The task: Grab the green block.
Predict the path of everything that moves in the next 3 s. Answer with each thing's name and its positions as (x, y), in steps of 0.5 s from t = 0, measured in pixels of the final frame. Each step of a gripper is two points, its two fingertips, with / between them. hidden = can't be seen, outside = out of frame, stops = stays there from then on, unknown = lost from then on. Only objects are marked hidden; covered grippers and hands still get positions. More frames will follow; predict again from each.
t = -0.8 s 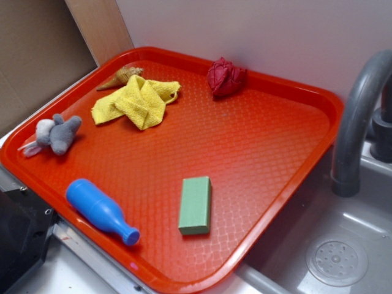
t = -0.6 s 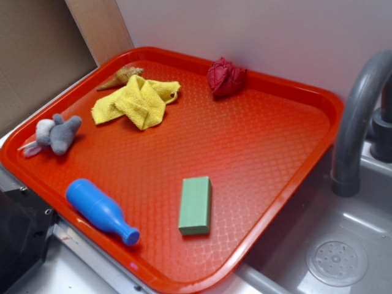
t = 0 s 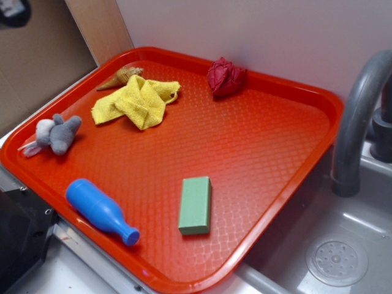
green block: (195, 205) (195, 205) (195, 205) (195, 205) (197, 208) (194, 200) (175, 162)
robot's right gripper: outside/(23, 22) (66, 74)/(122, 63) (116, 137)/(173, 132) (150, 164)/(203, 162) (186, 197)/(240, 195) (186, 207)/(223, 212) (159, 83)/(189, 92)

